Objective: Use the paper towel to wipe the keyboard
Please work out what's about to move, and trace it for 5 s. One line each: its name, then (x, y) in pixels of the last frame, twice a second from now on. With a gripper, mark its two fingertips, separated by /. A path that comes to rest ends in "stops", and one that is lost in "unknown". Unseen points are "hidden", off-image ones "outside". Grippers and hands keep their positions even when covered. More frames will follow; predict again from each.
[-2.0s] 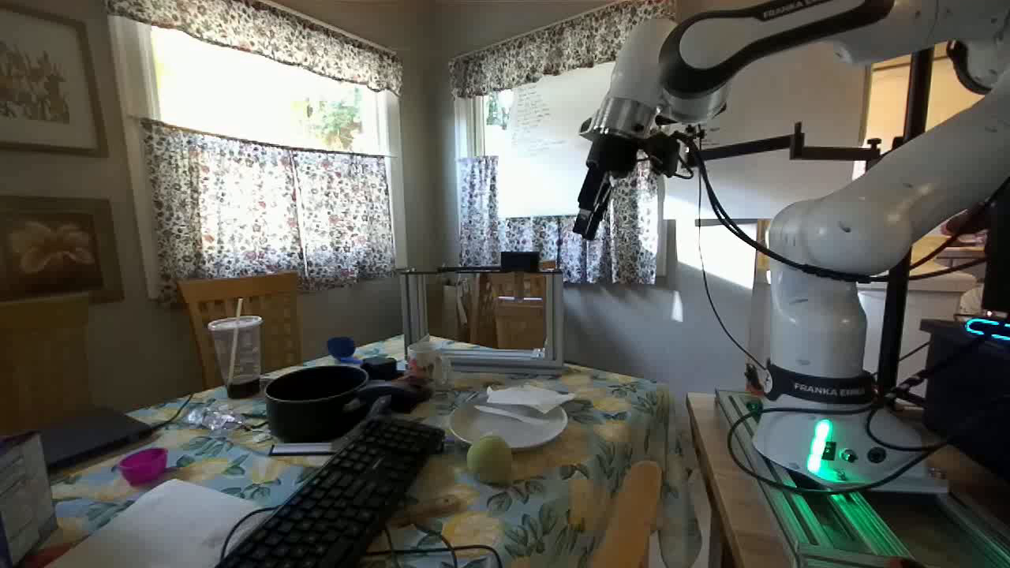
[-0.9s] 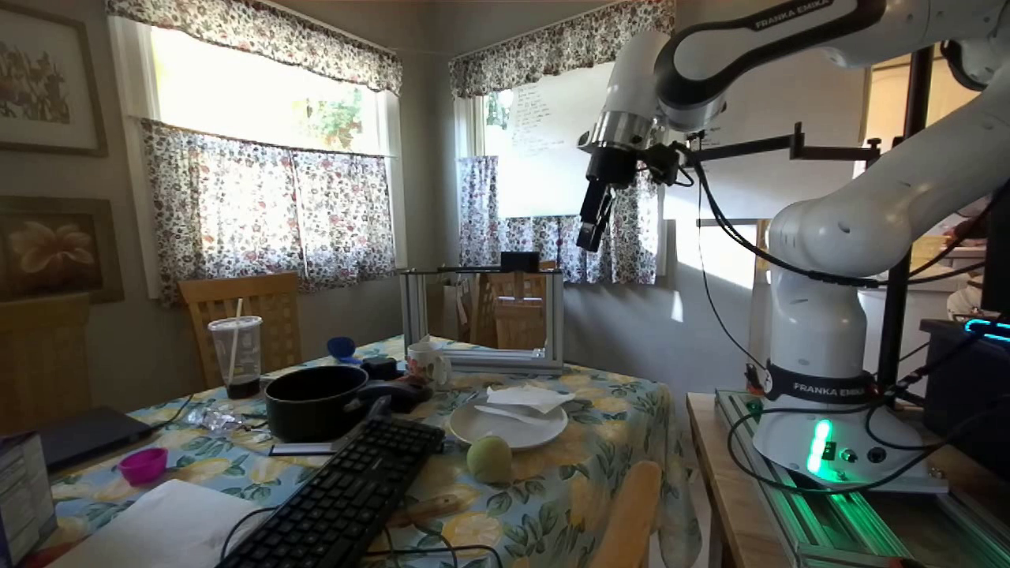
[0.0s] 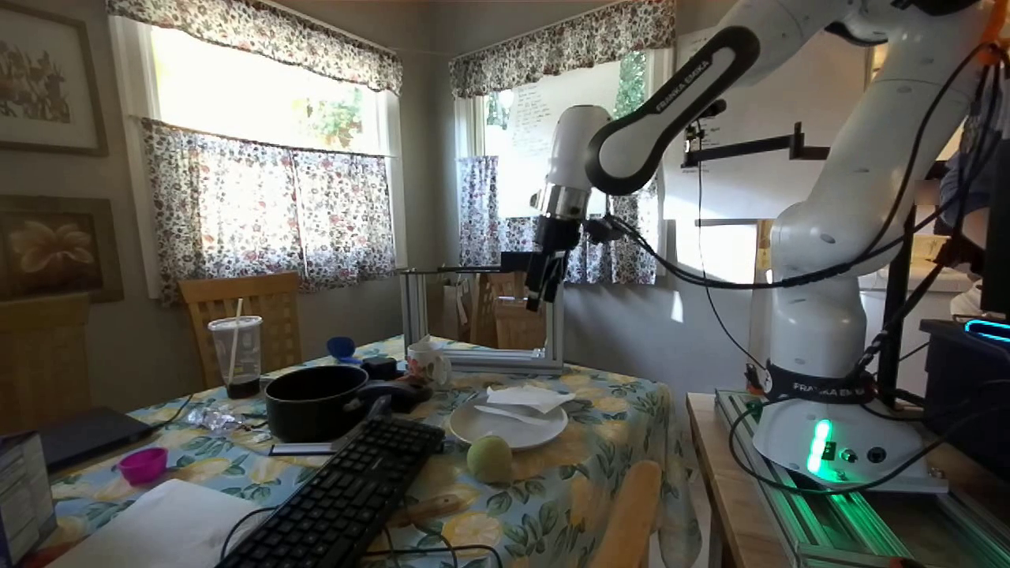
gripper: (548, 301)/(532, 309) (537, 342)/(519, 355) (525, 366)/(505, 380) (520, 365)/(500, 379) (507, 377)/(483, 391) (496, 395)/(479, 406) (494, 398)/(478, 409) (505, 385)/(484, 409) (513, 382)/(496, 409) (512, 383)/(497, 406) (507, 387)/(497, 402)

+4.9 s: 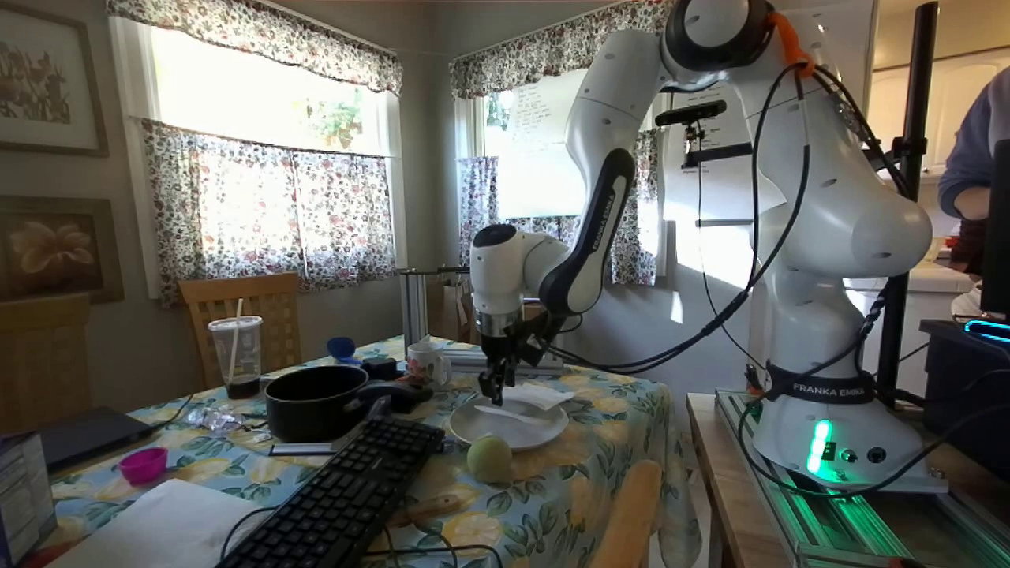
white paper towel: (532, 394) (533, 394) (513, 388) (487, 379) (461, 371) (420, 367) (392, 381) (380, 418) (365, 446) (350, 472) (347, 476)
gripper: (508, 384)/(496, 403) (506, 390)/(498, 401) (500, 393)/(499, 395) (481, 371)/(481, 371) (440, 348)/(440, 348) (398, 335)/(398, 335) (363, 374)/(363, 375) (347, 437)/(346, 437) (330, 471)/(329, 471) (315, 478)/(315, 479) (311, 480)/(310, 480)

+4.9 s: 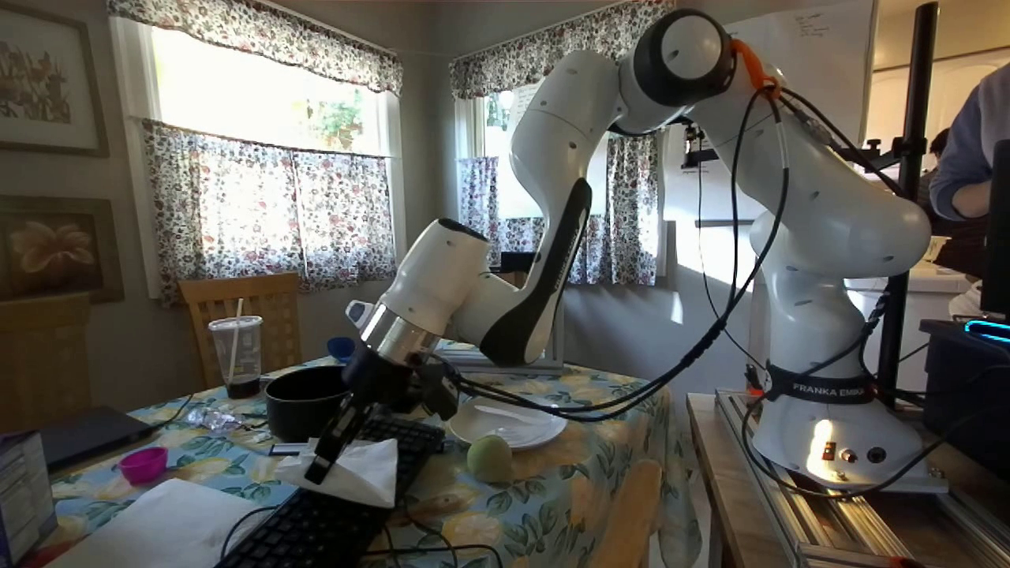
white paper towel: (349, 473) (334, 496) (354, 491) (375, 485) (378, 491) (361, 507) (331, 522) (320, 524) (350, 502) (380, 478) (395, 471)
large white paper sheet: (161, 536) (161, 536) (161, 536) (161, 536) (161, 536) (161, 536) (161, 536) (161, 536) (179, 530) (193, 525) (196, 525)
gripper: (313, 479)/(313, 479) (298, 503)/(298, 503) (305, 503)/(305, 504) (321, 498)/(321, 499) (323, 497)/(322, 497) (301, 527)/(301, 528) (251, 564)/(251, 565) (247, 566)/(247, 566) (282, 536)/(281, 536) (330, 496)/(329, 496) (354, 482)/(353, 483)

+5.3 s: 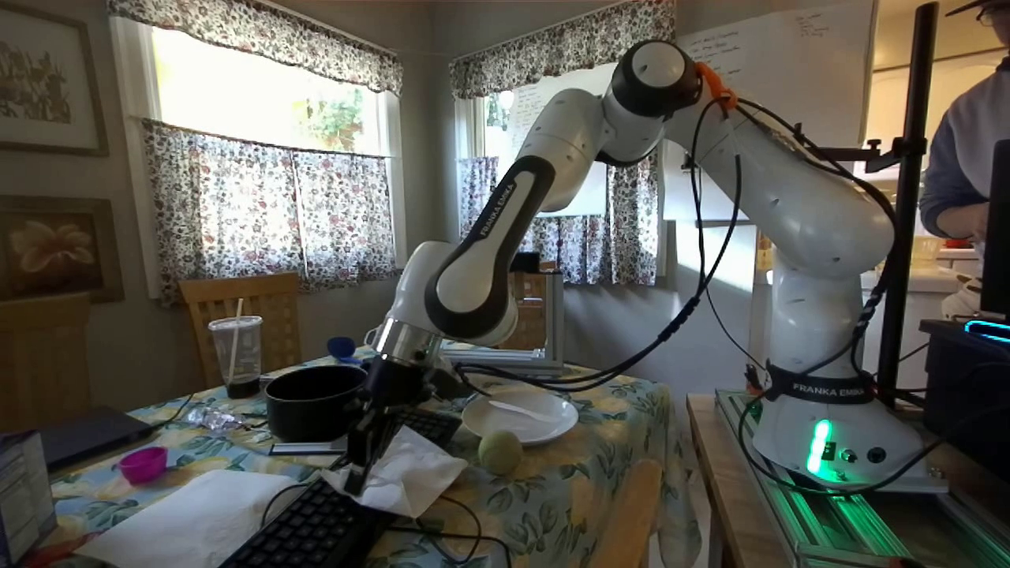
white paper towel: (401, 472) (385, 491) (358, 509) (338, 527) (327, 533) (331, 522) (349, 500) (374, 474) (399, 454) (367, 445) (328, 433)
large white paper sheet: (197, 524) (197, 524) (197, 524) (195, 525) (194, 525) (207, 517) (214, 512) stops
gripper: (353, 491)/(352, 491) (332, 511)/(332, 511) (302, 538)/(302, 539) outside outside (265, 560)/(265, 561) (289, 523)/(289, 524) (321, 489)/(321, 489) (353, 470)/(352, 470) (322, 453)/(322, 453) (292, 417)/(292, 417)

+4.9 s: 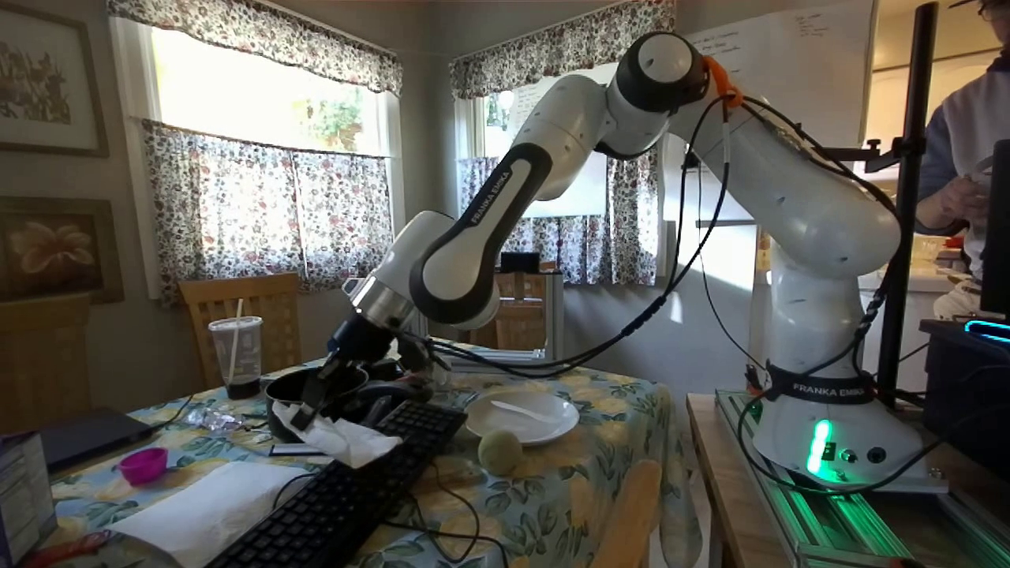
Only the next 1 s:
white paper towel: (335, 435) (312, 428) (311, 461)
gripper: (298, 426)/(298, 426) (275, 412)/(275, 414) (254, 409)/(243, 428)

